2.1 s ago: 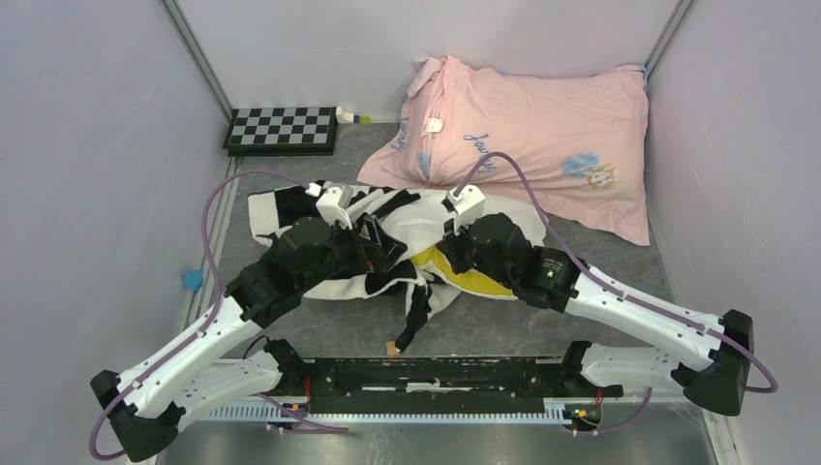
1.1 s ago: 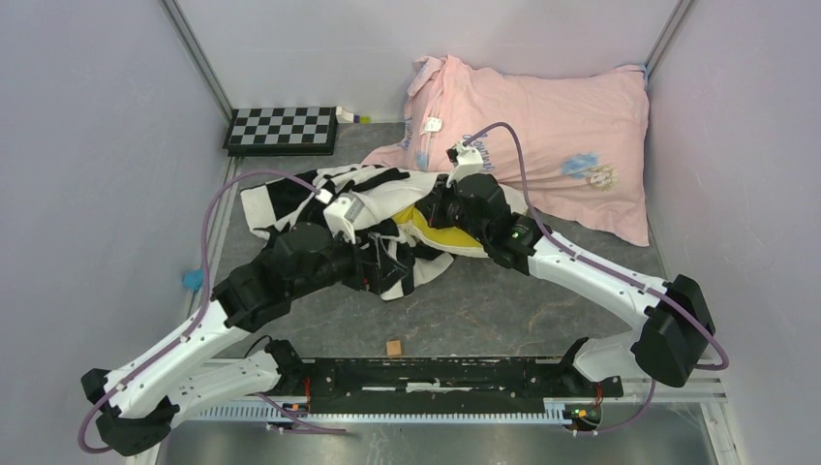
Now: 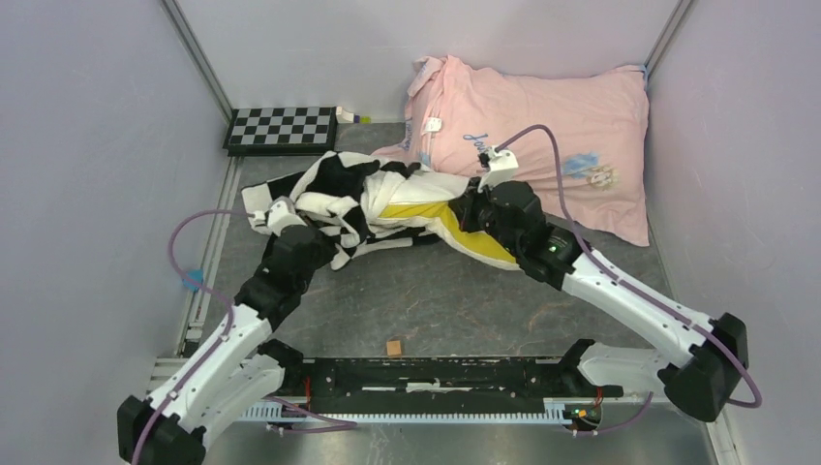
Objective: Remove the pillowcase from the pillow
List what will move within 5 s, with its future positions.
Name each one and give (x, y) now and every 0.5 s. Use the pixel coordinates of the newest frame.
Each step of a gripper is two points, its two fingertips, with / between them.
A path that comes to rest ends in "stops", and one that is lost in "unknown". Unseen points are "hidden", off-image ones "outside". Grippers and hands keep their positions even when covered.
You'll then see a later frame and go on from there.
black and white pillowcase: (344, 206) (349, 208) (353, 212) (356, 216) (360, 216) (373, 216) (390, 221) (400, 225) (394, 224) (376, 225) (372, 228)
white pillow with yellow edge: (426, 209) (436, 208) (443, 209) (449, 209) (452, 211) (469, 213) (486, 214) (493, 215) (487, 214) (501, 212) (524, 207)
robot's left gripper: (333, 236)/(333, 236) (314, 222)/(314, 222) (320, 180)/(320, 180) (345, 192)/(345, 192) (336, 193)/(336, 193) (319, 193)/(319, 193) (322, 192)/(356, 190) (392, 189)/(425, 196) (402, 176)/(402, 176) (311, 172)/(311, 172) (321, 192)/(321, 192)
robot's right gripper: (454, 199)/(454, 199) (477, 188)/(477, 188) (451, 157)/(487, 143) (417, 188)/(445, 157) (410, 180)/(422, 168) (474, 183)/(474, 183) (491, 186)/(491, 186) (481, 191)/(481, 191) (479, 193)/(479, 193) (524, 191)/(524, 191) (557, 184)/(557, 184)

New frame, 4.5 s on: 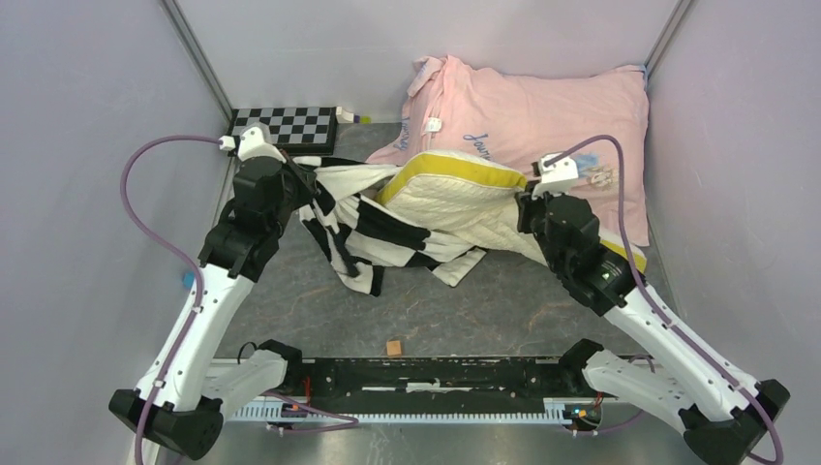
black and white pillowcase: (376, 225) (372, 228) (368, 232) (324, 228) (298, 229) (298, 232) (296, 232) (294, 231) stops
white pillow with yellow edge: (502, 212) (525, 207) (548, 202) (524, 210) (483, 235) (485, 238) (498, 229) (498, 243) (499, 254) stops
robot's left gripper: (311, 172)/(311, 172) (320, 191)/(320, 191) (301, 220)/(301, 220) (216, 175)/(216, 175) (226, 181)/(238, 146) (250, 169)/(266, 139) (280, 203)/(298, 175) (291, 218)/(310, 193) (321, 227)/(349, 213) (286, 234)/(321, 225) (287, 230)/(320, 223)
robot's right gripper: (523, 192)/(523, 192) (556, 185)/(556, 185) (579, 175)/(579, 175) (515, 165)/(515, 165) (446, 211)/(446, 211) (443, 279)/(443, 279) (477, 240)/(511, 224) (499, 208)/(540, 195) (517, 243)/(556, 238) (550, 234)/(590, 236) (552, 227)/(590, 229)

